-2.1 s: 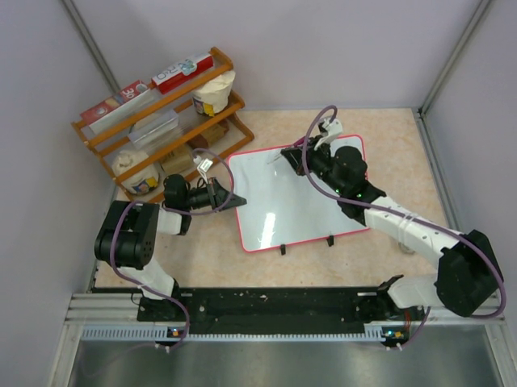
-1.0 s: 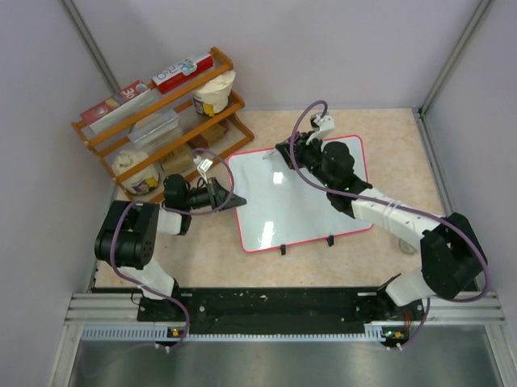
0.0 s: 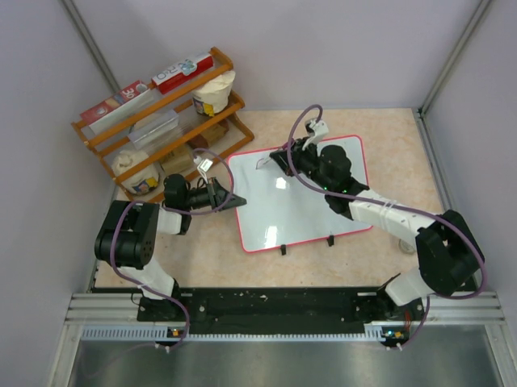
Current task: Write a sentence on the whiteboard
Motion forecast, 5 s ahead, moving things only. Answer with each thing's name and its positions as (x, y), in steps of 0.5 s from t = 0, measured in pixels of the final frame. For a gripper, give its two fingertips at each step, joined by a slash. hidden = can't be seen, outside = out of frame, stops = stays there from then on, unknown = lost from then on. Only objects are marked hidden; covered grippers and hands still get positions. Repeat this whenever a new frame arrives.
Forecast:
magenta and white marker: (275, 153) (277, 155) (280, 156) (283, 155) (286, 152) (287, 153) (286, 155) (288, 157) (289, 153) (287, 149) (292, 150)
robot's right gripper: (272, 153)/(273, 153) (275, 157)/(275, 157) (278, 157)/(278, 157) (280, 156)/(281, 156) (284, 153)/(285, 153) (286, 152)/(286, 152) (285, 154)/(285, 154) (286, 158)/(287, 158) (289, 155)/(290, 155) (285, 149)/(286, 149) (292, 149)/(293, 149)

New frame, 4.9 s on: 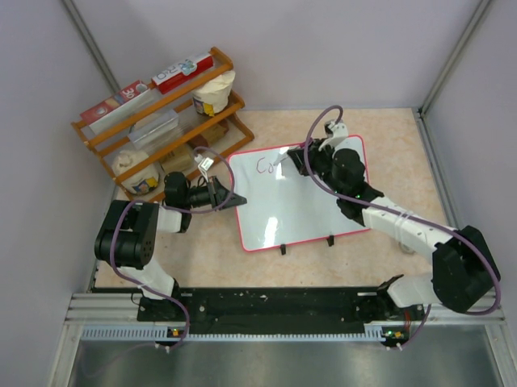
magenta and white marker: (292, 150) (295, 149) (294, 153) (295, 156) (297, 156) (299, 151) (299, 151) (299, 154) (302, 154) (305, 153) (304, 151)
robot's right gripper: (291, 150)/(291, 150) (293, 148)/(294, 148) (293, 152)/(294, 152) (294, 157)/(294, 157) (297, 155)/(297, 155) (299, 149)/(300, 149) (298, 149)/(299, 149) (299, 155)/(299, 154) (300, 155)/(300, 155) (304, 152)/(305, 152) (303, 152)/(304, 152)

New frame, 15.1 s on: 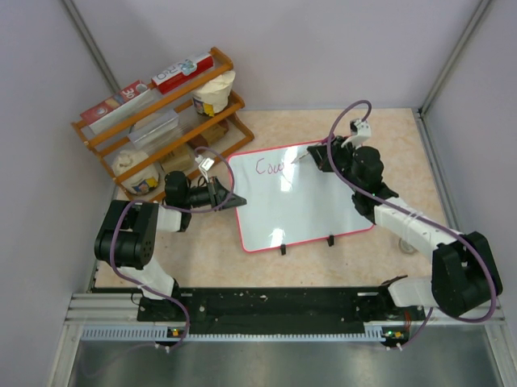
magenta and white marker: (312, 149) (313, 151) (316, 150) (319, 148) (318, 147) (318, 149) (319, 151) (319, 150) (320, 149) (320, 152) (320, 156)
robot's right gripper: (311, 147)/(312, 147) (312, 149)/(312, 149) (315, 148)/(316, 148) (318, 146)/(319, 146) (317, 145)/(318, 145) (316, 148)/(316, 148) (318, 150)/(319, 150) (319, 148)/(319, 148) (318, 145)/(319, 145) (319, 150)/(320, 150) (319, 154)/(320, 154)

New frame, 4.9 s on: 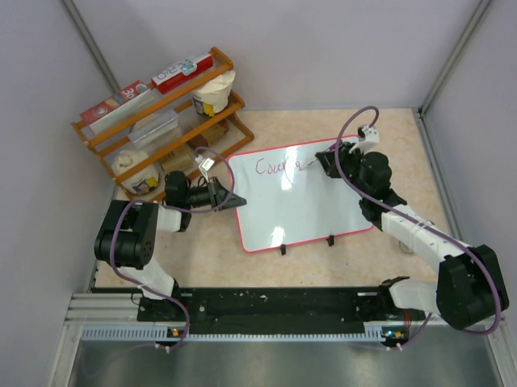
magenta and white marker: (321, 156) (319, 160) (316, 159) (325, 149) (323, 148) (323, 148) (326, 146) (325, 145) (324, 146) (325, 148) (327, 150)
robot's right gripper: (319, 153)/(320, 153) (318, 157)/(319, 157) (314, 157)/(315, 157) (322, 149)/(322, 149) (322, 146)/(323, 146) (322, 146)/(322, 146) (327, 144)/(327, 144) (325, 143)/(326, 143) (323, 144)/(323, 144) (323, 148)/(323, 148) (324, 151)/(324, 151)

